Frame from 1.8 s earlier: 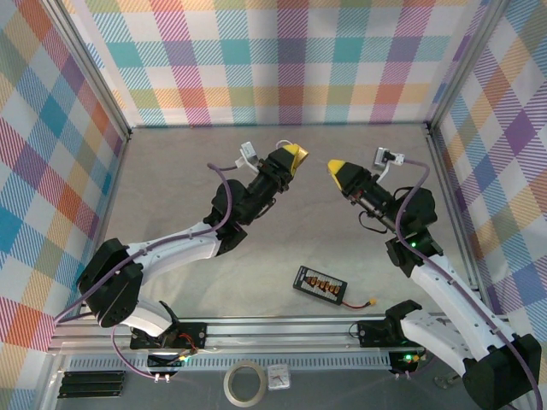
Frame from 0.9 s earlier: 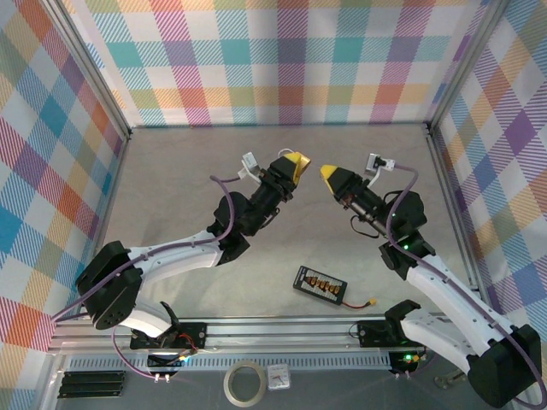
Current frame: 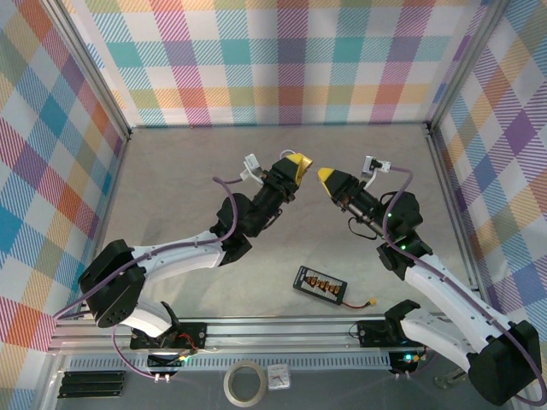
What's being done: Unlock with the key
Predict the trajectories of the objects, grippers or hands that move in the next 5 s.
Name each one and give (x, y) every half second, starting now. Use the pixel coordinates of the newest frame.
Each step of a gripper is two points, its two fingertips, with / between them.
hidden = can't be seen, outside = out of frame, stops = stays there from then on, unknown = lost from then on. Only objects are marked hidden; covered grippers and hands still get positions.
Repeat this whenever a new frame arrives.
brass padlock: (297, 162) (296, 156) (294, 152) (293, 154) (295, 159) (293, 170) (291, 170) (290, 170) (290, 170) (294, 173) (296, 179)
small silver key: (317, 170) (315, 164) (312, 161) (307, 166) (306, 176) (304, 187) (301, 188) (299, 188) (297, 190) (300, 193) (301, 199)
robot's left gripper: (302, 160)/(302, 157) (304, 157)/(303, 154) (299, 149)/(298, 146) (296, 152)/(297, 149) (301, 160)/(302, 157) (300, 169)/(301, 166) (302, 172)/(302, 170) (301, 168)/(301, 167) (295, 171)/(297, 170) (301, 165)/(302, 164) (304, 181)/(305, 181)
robot's right gripper: (320, 171)/(320, 172) (320, 168)/(320, 169) (313, 161)/(313, 161) (307, 168)/(308, 169) (305, 182)/(305, 182) (303, 191)/(303, 191) (302, 194)/(302, 194) (301, 191)/(301, 191) (295, 194)/(295, 194) (298, 189)/(298, 189) (300, 202)/(300, 202)

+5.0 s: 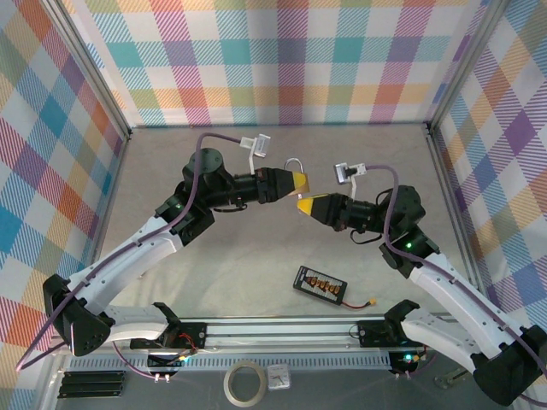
brass padlock: (296, 179) (299, 175) (295, 181) (291, 186) (292, 186) (292, 186) (289, 182) (292, 180) (293, 185) (294, 194) (294, 201)
small silver key: (301, 199) (303, 191) (300, 198) (298, 203) (299, 204) (297, 201) (295, 197) (297, 195) (298, 200) (298, 209) (298, 216)
robot's left gripper: (304, 181)/(305, 181) (309, 178)/(310, 178) (301, 182)/(302, 181) (297, 185)/(298, 184) (298, 186)/(299, 184) (298, 186)/(300, 184) (296, 182)/(297, 181) (298, 180)/(300, 179) (299, 196)/(303, 194) stops
robot's right gripper: (300, 202)/(300, 202) (300, 194)/(300, 194) (298, 198)/(299, 198) (298, 207)/(300, 208) (300, 206)/(300, 206) (296, 206)/(296, 206) (294, 198)/(294, 198) (295, 197)/(296, 197) (298, 210)/(299, 210) (300, 211)/(301, 211) (307, 206)/(312, 204)

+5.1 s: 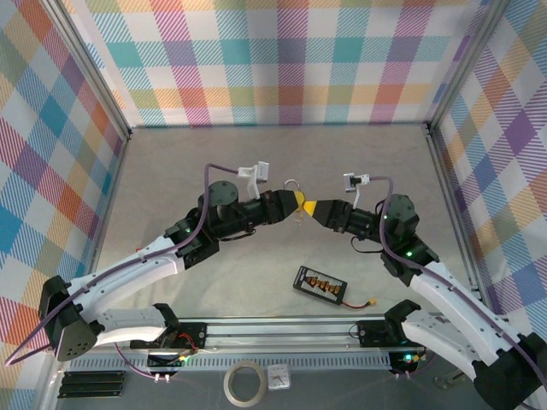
brass padlock: (294, 199) (291, 182) (296, 176) (295, 176) (294, 176) (292, 171) (290, 167) (289, 168) (285, 187) (285, 214) (289, 224)
small silver key: (298, 215) (297, 198) (303, 191) (303, 192) (302, 191) (300, 186) (300, 182) (299, 183) (291, 205) (283, 234) (284, 243)
robot's left gripper: (300, 197)/(303, 197) (295, 176)/(297, 176) (301, 173)/(302, 173) (301, 175)/(302, 175) (300, 173)/(302, 173) (299, 169)/(300, 169) (298, 165)/(298, 166) (299, 166)/(300, 168) (295, 180)/(298, 182) (290, 222)/(293, 225) (294, 227)/(297, 230)
robot's right gripper: (305, 205)/(308, 205) (311, 204)/(310, 204) (303, 205)/(302, 204) (305, 200)/(303, 198) (304, 198)/(303, 197) (302, 192)/(302, 192) (303, 183)/(303, 183) (304, 182)/(303, 182) (301, 189)/(299, 192) (309, 184)/(317, 185) (290, 214)/(298, 211)

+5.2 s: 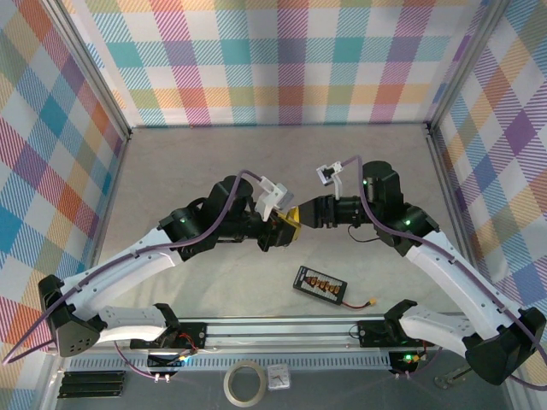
brass padlock: (291, 225) (293, 228) (295, 230) (297, 233) (302, 235) (304, 236) (305, 234) (305, 232) (307, 228) (306, 232) (300, 234)
small silver key: (285, 244) (286, 245) (287, 246) (290, 248) (293, 252) (296, 253) (297, 251) (302, 248) (304, 243) (302, 244) (298, 243)
robot's left gripper: (296, 228)/(299, 231) (293, 233)/(297, 236) (289, 231)/(293, 235) (290, 236)/(294, 240) (303, 245)/(306, 249) (307, 247)/(310, 251) (307, 242)/(311, 246) (295, 238)/(307, 250) (270, 220)/(291, 239) (260, 220)/(284, 238) (244, 221)/(270, 238)
robot's right gripper: (291, 213)/(297, 211) (288, 213)/(288, 213) (293, 213)/(294, 213) (311, 208)/(322, 211) (307, 226)/(313, 221) (309, 234)/(311, 231) (311, 223)/(312, 223) (311, 215)/(312, 215) (311, 211)/(311, 211) (308, 216)/(308, 216) (298, 221)/(299, 221)

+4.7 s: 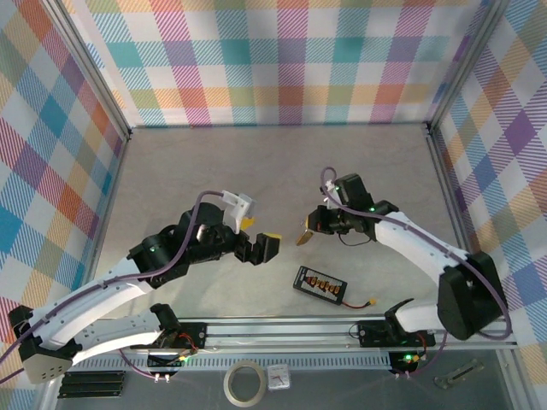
brass padlock: (305, 234) (296, 233) (286, 232) (283, 233) stops
small silver key: (301, 244) (296, 242) (291, 240) (291, 238) (291, 237) (286, 242) stops
robot's left gripper: (254, 220)/(279, 237) (239, 222)/(265, 239) (230, 224)/(259, 238) (223, 223)/(252, 236) (222, 225)/(251, 237) (215, 225)/(247, 229) (232, 227)/(261, 223) (266, 229)/(277, 228) (268, 229)/(278, 227) (268, 226)/(276, 225) (271, 225)/(271, 225)
robot's right gripper: (307, 224)/(307, 225) (294, 221)/(295, 221) (278, 225)/(291, 225) (275, 233)/(291, 225) (278, 236)/(292, 226) (282, 226)/(285, 225) (286, 230)/(297, 226) (305, 221)/(328, 220) (311, 233)/(334, 232) (314, 240)/(336, 238) (314, 240)/(336, 237)

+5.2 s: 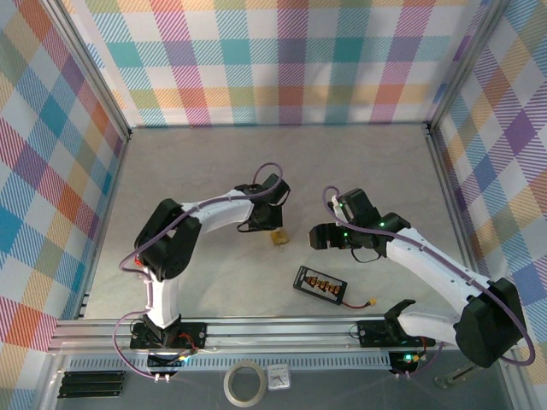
brass padlock: (278, 234) (280, 229) (280, 229) (281, 229) (280, 228) (280, 228) (280, 228) (278, 228) (276, 232) (291, 233) (303, 232)
small silver key: (281, 245) (278, 240) (278, 240) (277, 239) (280, 240) (281, 240) (282, 239) (279, 239) (277, 243) (286, 242) (293, 242)
robot's left gripper: (270, 225)/(271, 225) (277, 207)/(277, 207) (276, 219)/(286, 220) (288, 223)/(295, 224) (285, 221)/(293, 222) (274, 219)/(292, 219) (269, 235)/(288, 232) (272, 235)/(289, 232) (273, 235)/(285, 235) (288, 239)/(300, 243) (296, 241)/(307, 246)
robot's right gripper: (313, 239)/(336, 237) (301, 231)/(322, 232) (312, 231)/(335, 232) (327, 244)/(351, 245) (328, 247)/(352, 248) (327, 249)/(352, 250) (324, 250)/(348, 249) (322, 251)/(346, 250) (321, 249)/(345, 249) (314, 227)/(330, 235) (311, 224)/(318, 228)

